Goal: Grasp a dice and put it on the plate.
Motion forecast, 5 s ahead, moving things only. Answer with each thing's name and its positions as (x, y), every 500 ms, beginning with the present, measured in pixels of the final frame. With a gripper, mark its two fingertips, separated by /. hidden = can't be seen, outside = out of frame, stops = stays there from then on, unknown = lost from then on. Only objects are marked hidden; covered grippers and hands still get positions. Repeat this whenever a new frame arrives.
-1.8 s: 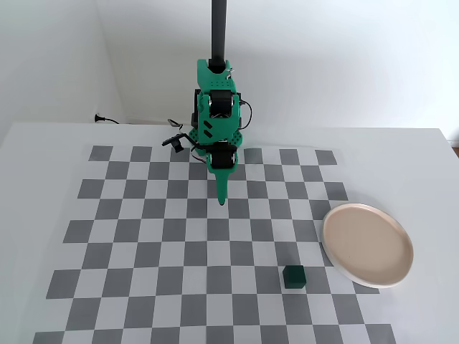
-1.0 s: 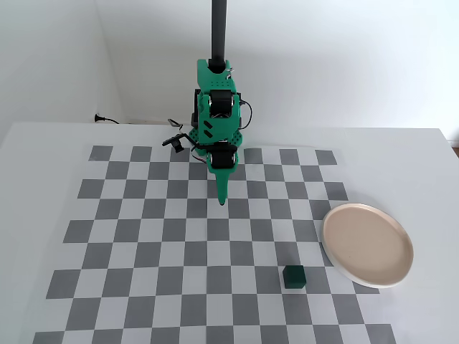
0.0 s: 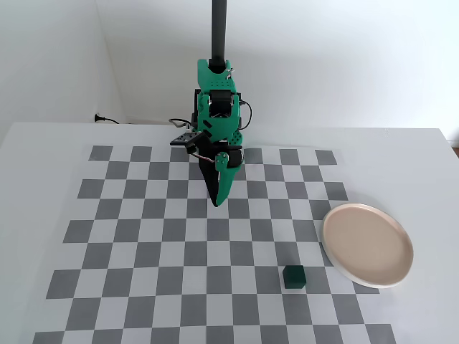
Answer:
gripper: (217, 207)/(217, 207) (225, 208)/(225, 208) (227, 211)/(235, 210) (237, 212)/(262, 208) (253, 221)/(288, 214) (275, 232)/(310, 221) (295, 259)/(330, 247) (295, 278)/(329, 267) (286, 283)/(318, 274) (286, 285)/(317, 276) (287, 285)/(305, 280)

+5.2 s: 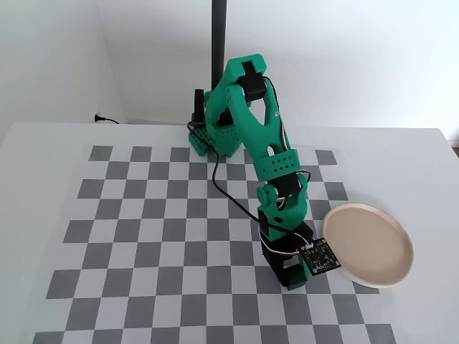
dark green cube: (295, 277) (296, 277) (324, 268) (354, 251) (378, 237) (379, 240) (378, 243) stops
gripper: (286, 285)/(301, 281) (287, 285)/(301, 281) (315, 279)/(329, 272) (369, 256)/(380, 247) (374, 248)/(382, 239) (369, 249)/(380, 237) (362, 251)/(377, 237) (368, 232)/(386, 218) (340, 221)/(364, 207) (295, 223)/(317, 215) (264, 218)/(270, 217)

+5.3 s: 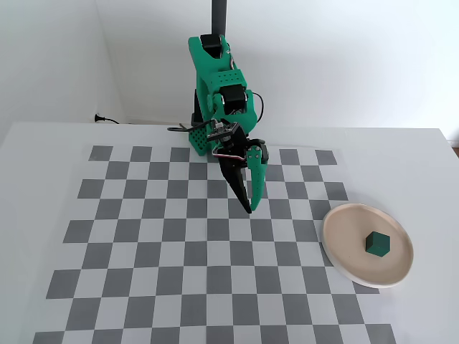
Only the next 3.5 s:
gripper: (252, 214)/(252, 214) (244, 214)/(244, 214) (239, 210)/(239, 210) (235, 208)/(235, 208) (213, 208)/(213, 208) (215, 206)/(215, 206) stops

